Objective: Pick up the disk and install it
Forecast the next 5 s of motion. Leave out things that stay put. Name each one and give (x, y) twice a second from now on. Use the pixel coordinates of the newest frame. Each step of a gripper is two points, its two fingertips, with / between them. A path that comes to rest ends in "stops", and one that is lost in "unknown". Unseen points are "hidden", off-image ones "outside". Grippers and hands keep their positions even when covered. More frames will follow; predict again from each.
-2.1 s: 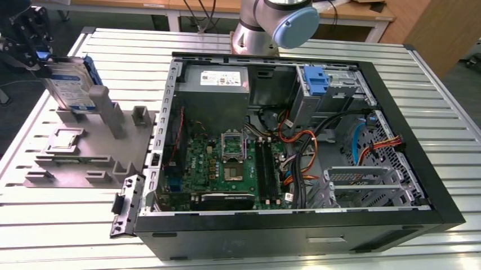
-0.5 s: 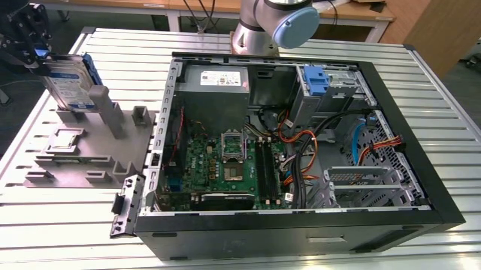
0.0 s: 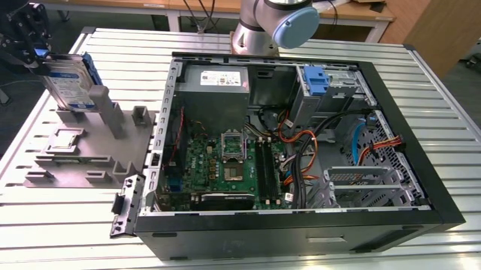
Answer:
gripper: (52, 68)/(46, 77) (51, 66)/(44, 75) (50, 66)/(44, 75) (49, 66)/(42, 75) (49, 66)/(42, 75) (49, 66)/(42, 75) (47, 65)/(40, 74) (46, 64)/(40, 73) (46, 63)/(39, 72) stops

